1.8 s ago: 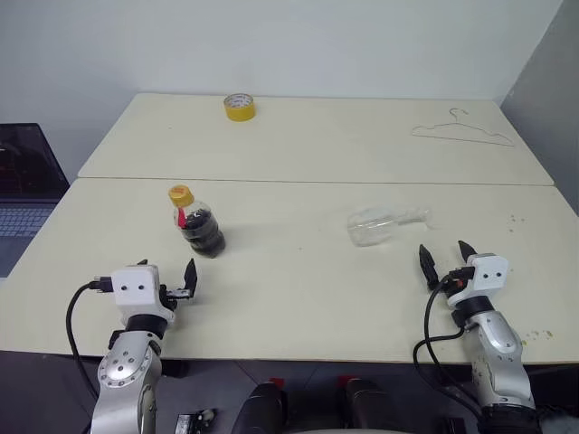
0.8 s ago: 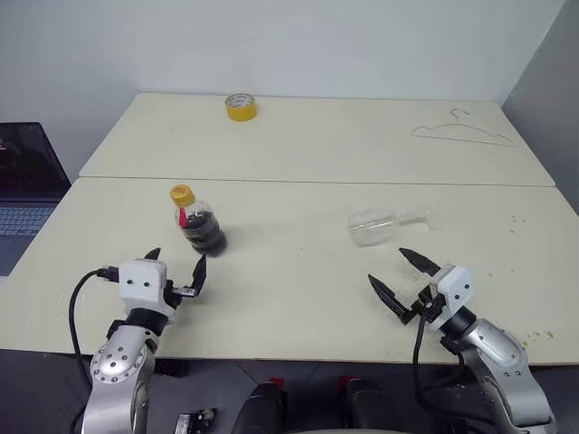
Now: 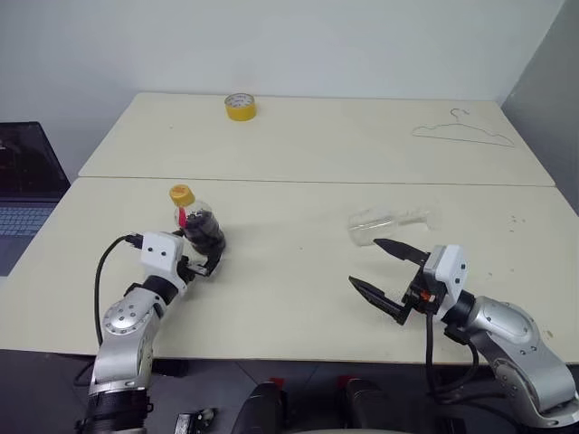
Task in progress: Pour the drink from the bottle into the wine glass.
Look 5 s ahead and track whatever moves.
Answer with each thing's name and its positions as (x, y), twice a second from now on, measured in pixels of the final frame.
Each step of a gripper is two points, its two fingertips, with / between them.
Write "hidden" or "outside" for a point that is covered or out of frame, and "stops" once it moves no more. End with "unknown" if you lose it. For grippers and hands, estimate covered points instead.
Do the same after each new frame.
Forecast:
plastic bottle of dark drink: (198, 223) (198, 223) (204, 223) (225, 207) (249, 195) (258, 190) (257, 192) (263, 200) (274, 211) (266, 215) (252, 208)
yellow bottle cap: (182, 195) (182, 195) (190, 196) (215, 180) (250, 172) (264, 170) (265, 171) (271, 177) (280, 186) (266, 191) (245, 184)
left gripper: (185, 230)/(223, 241) (192, 224)/(231, 235) (194, 222)/(233, 231) (216, 204)/(252, 213) (234, 194)/(266, 204) (242, 190)/(271, 201) (242, 191)/(271, 203) (250, 194)/(278, 209) (263, 199)/(289, 218) (254, 202)/(283, 219) (236, 200)/(269, 211)
right gripper: (348, 277)/(373, 240) (341, 269)/(365, 231) (335, 249)/(359, 211) (310, 200)/(338, 164) (263, 177)/(296, 146) (245, 169)/(279, 142) (248, 168)/(270, 151) (256, 176)/(268, 162) (266, 190)/(274, 170) (267, 200)/(279, 171) (262, 193)/(285, 159)

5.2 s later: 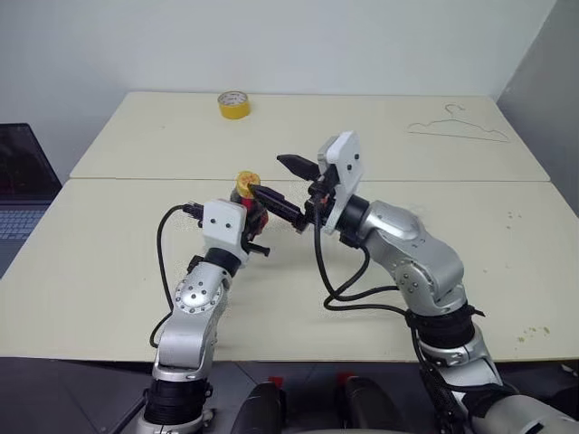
plastic bottle of dark drink: (249, 207) (254, 202) (254, 202) (252, 202) (250, 202) (250, 202) (250, 203) (267, 231) (271, 247) (268, 215) (269, 209)
yellow bottle cap: (248, 184) (258, 177) (257, 178) (256, 179) (255, 180) (255, 180) (256, 180) (272, 212) (271, 222) (264, 192) (268, 185)
left gripper: (234, 199)/(265, 211) (240, 194)/(270, 205) (239, 193)/(269, 204) (238, 193)/(268, 204) (237, 193)/(266, 204) (237, 193)/(266, 204) (237, 193)/(266, 205) (256, 213)/(283, 236) (262, 231)/(291, 254) (254, 206)/(281, 224) (254, 201)/(283, 218)
right gripper: (248, 185)/(277, 157) (237, 180)/(267, 153) (238, 179)/(264, 154) (246, 176)/(265, 157) (250, 181)/(266, 161) (243, 191)/(261, 168) (244, 184)/(257, 166) (267, 222)/(268, 196) (276, 239)/(279, 203) (246, 203)/(271, 158) (247, 188)/(277, 151)

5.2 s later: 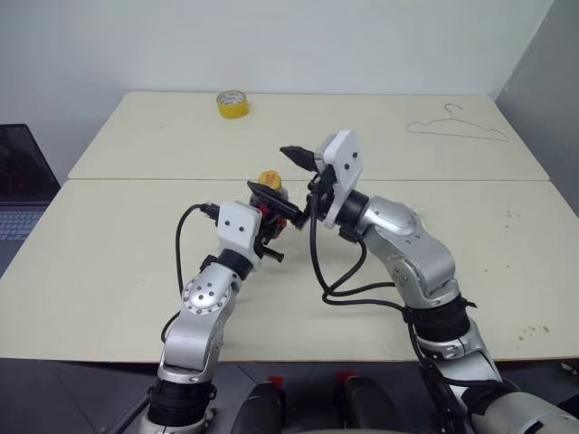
right gripper: (247, 182)/(280, 148) (251, 180)/(282, 145) (253, 185)/(285, 146) (285, 180)/(318, 144) (276, 192)/(305, 154) (251, 186)/(283, 149) (256, 186)/(288, 150) (269, 195)/(298, 159) (266, 197)/(295, 162) (253, 189)/(277, 163) (260, 188)/(273, 169)

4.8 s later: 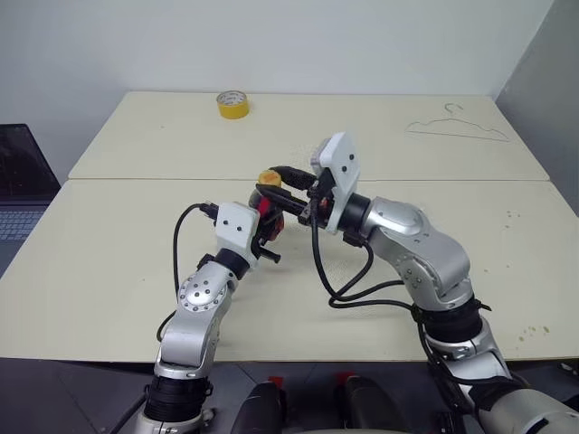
plastic bottle of dark drink: (267, 207) (275, 211) (280, 216) (276, 221) (279, 226) (279, 223) (233, 207) (198, 220) stops
yellow bottle cap: (270, 182) (274, 183) (294, 193) (348, 226) (408, 255) (432, 265) (431, 265) hidden hidden hidden hidden
left gripper: (252, 200)/(281, 215) (261, 201)/(291, 220) (268, 205)/(297, 226) (263, 209)/(292, 229) (266, 214)/(295, 233) (265, 211)/(295, 229) (215, 204)/(251, 215) (180, 213)/(214, 222) (178, 218)/(215, 224) (176, 220)/(217, 226) (175, 228)/(217, 234)
right gripper: (256, 184)/(270, 168) (261, 189)/(272, 168) (282, 199)/(292, 180) (336, 230)/(348, 215) (395, 256)/(410, 246) (411, 268)/(433, 258) (367, 234)/(395, 201) (284, 241)/(303, 199) (278, 243)/(297, 201) (275, 246)/(293, 204) (273, 252)/(290, 208)

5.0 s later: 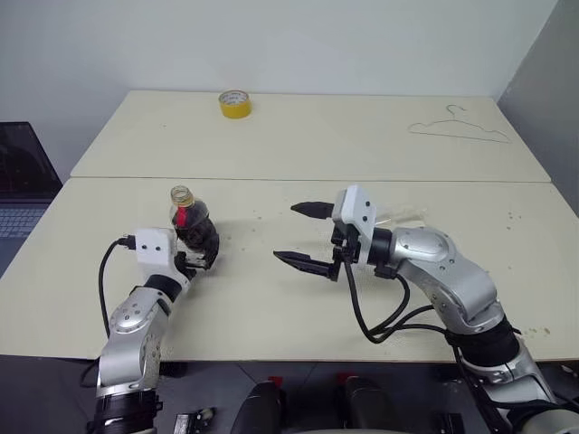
clear wine glass: (384, 224) (387, 225) (387, 225) (387, 225) (384, 224) (382, 213) (344, 193) (314, 213) (314, 221) (321, 221) (322, 221)
left gripper: (175, 228)/(217, 234) (188, 256)/(227, 266) (255, 242)/(285, 268) (297, 230)/(321, 262) (310, 226)/(334, 257) (302, 226)/(328, 254) (261, 245)/(289, 269) (244, 245)/(274, 269) (244, 246)/(273, 269) (244, 244)/(274, 269) (240, 248)/(271, 269)
right gripper: (273, 252)/(290, 208) (300, 257)/(318, 213) (366, 245)/(388, 207) (400, 229)/(418, 190) (399, 223)/(409, 195) (399, 205)/(403, 193) (351, 210)/(359, 201) (305, 233)/(317, 228) (298, 242)/(321, 233) (299, 255)/(332, 227) (327, 278)/(346, 242)

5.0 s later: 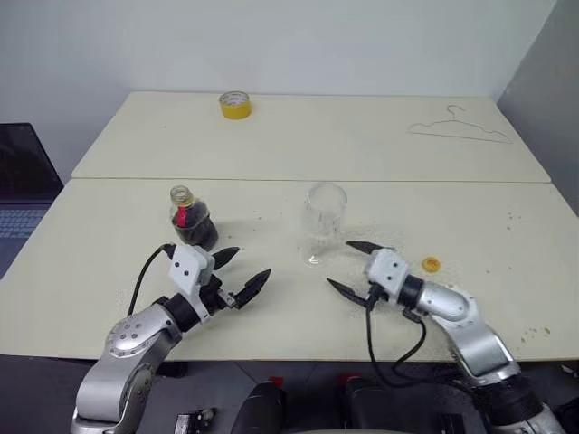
plastic bottle of dark drink: (194, 222) (194, 222) (194, 222) (194, 222) (198, 222) (203, 207) (225, 192) (252, 176) (272, 168) (283, 165) (288, 161)
left gripper: (240, 248)/(271, 269) (208, 239)/(243, 256) (174, 228)/(213, 243) (179, 217)/(218, 232) (184, 217)/(213, 231) (185, 201)/(218, 213) (210, 185)/(240, 199) (237, 169)/(261, 187) (258, 161)/(277, 182) (271, 155)/(285, 177) (276, 144)/(289, 169)
right gripper: (327, 278)/(346, 242) (326, 276)/(344, 235) (319, 280)/(336, 235) (314, 279)/(331, 234) (313, 277)/(330, 231) (320, 272)/(338, 227) (336, 266)/(356, 224) (348, 246)/(371, 206) (347, 239)/(372, 202) (342, 234)/(368, 194) (336, 232)/(362, 193)

